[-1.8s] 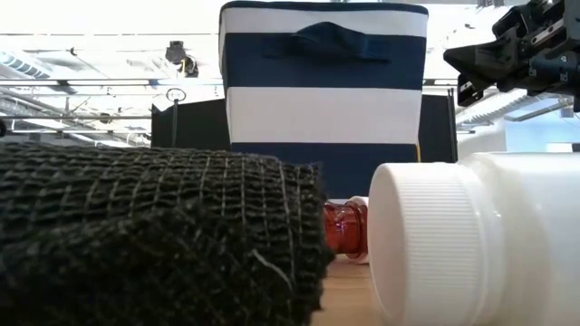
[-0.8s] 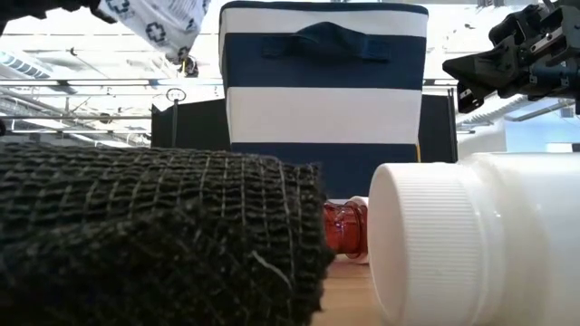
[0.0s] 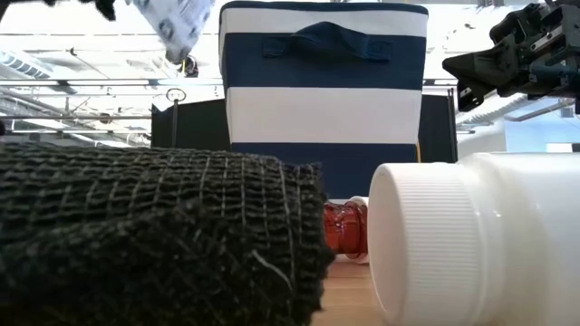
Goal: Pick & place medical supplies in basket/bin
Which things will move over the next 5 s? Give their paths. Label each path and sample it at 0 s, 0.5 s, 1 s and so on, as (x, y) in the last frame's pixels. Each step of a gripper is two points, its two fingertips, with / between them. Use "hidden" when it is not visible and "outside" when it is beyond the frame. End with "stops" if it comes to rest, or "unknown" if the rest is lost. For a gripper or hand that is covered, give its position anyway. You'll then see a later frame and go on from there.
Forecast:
robot's left gripper: outside outside (285, 57)/(285, 57) (291, 112)/(291, 112) (294, 155)/(294, 155) (288, 172)/(288, 172) (288, 170)/(287, 168) (294, 94)/(291, 93) (237, 9)/(233, 4) (198, 5)/(198, 5) (156, 42)/(156, 42)
robot's right gripper: (444, 68)/(444, 68) (444, 68)/(444, 68) (445, 77)/(445, 77) stops

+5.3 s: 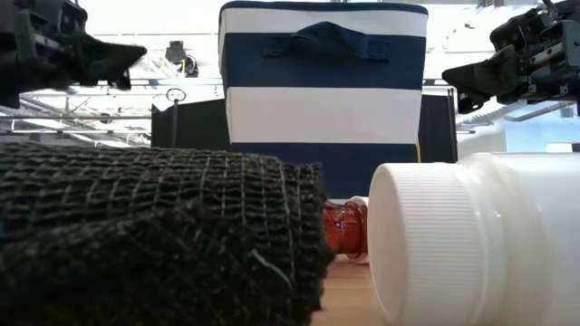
robot's left gripper: (145, 48)/(145, 48) (151, 65)/(150, 65) (158, 71)/(157, 70) (159, 72)/(158, 71) (162, 83)/(162, 82) stops
robot's right gripper: (445, 79)/(445, 79) (444, 71)/(444, 71) outside outside outside outside/(298, 23) (390, 147)/(332, 157) (391, 198)/(331, 194) (335, 122)/(322, 127) (354, 90)/(325, 103) (368, 191)/(318, 190)

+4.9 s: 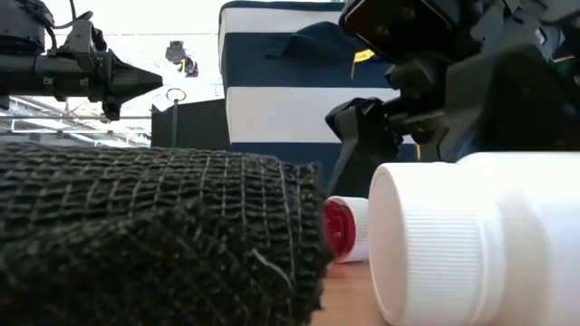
red bottle with white cap: (261, 229) (260, 215) (287, 169) (361, 104) (436, 40) (482, 5) hidden hidden hidden hidden hidden
robot's left gripper: (162, 82)/(162, 79) (162, 82)/(162, 80) (162, 83)/(162, 81) (162, 84)/(162, 82) (162, 85)/(162, 83) (162, 86)/(162, 84) (162, 88)/(162, 86) (162, 91)/(162, 89) (162, 101)/(162, 98) stops
robot's right gripper: (375, 182)/(321, 185) (344, 179)/(320, 180) (351, 32)/(324, 51) outside outside outside outside outside (312, 95)/(307, 96) (327, 182)/(321, 182) (333, 197)/(324, 195)

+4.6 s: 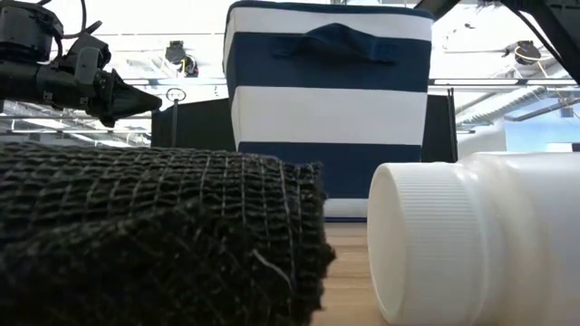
robot's right gripper: (332, 191)/(326, 191) (333, 195)/(323, 193) (320, 99)/(315, 97) (379, 25)/(378, 25) (428, 70)/(428, 70) (422, 88)/(422, 88) (421, 70)/(421, 70) (423, 57)/(423, 57) (423, 75)/(423, 75) (448, 13)/(448, 13) outside

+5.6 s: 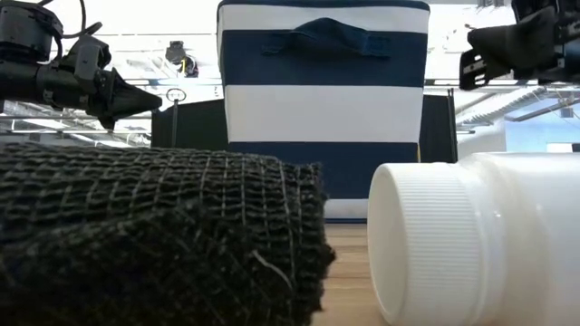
black bandage roll: (159, 241) (159, 241) (159, 241) (159, 241) (159, 241) (138, 235) (128, 227) (119, 176) (56, 0) hidden (105, 11)
robot's left gripper: (162, 103)/(162, 101) (160, 100)/(159, 97) (162, 27)/(159, 22) outside (149, 6)/outside (124, 181)/outside (141, 242)/outside (123, 189)/(85, 175) outside outside (131, 16)/(123, 10)
robot's right gripper: (470, 19)/(470, 19) (468, 29)/(468, 29) (468, 28)/(468, 28) (468, 29)/(468, 29) (468, 28)/(468, 28) (461, 35)/(461, 35) stops

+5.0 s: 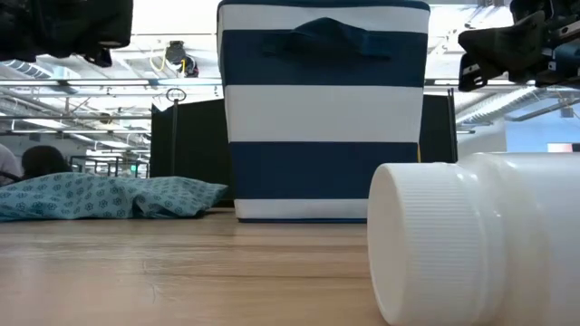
robot's left gripper: (131, 16)/(123, 10) outside (275, 2)/outside (310, 108)/(312, 105) (299, 167)/(299, 165) (290, 189)/(290, 186) (298, 187)/(298, 182) (297, 119)/(293, 110) outside outside (153, 11)/(153, 11)
robot's right gripper: (461, 37)/(461, 37) (461, 36)/(461, 36) (460, 36)/(460, 36) (460, 42)/(460, 42) (461, 43)/(461, 43) (461, 43)/(461, 43) (461, 43)/(461, 43) (461, 43)/(461, 43) (461, 48)/(461, 48) stops

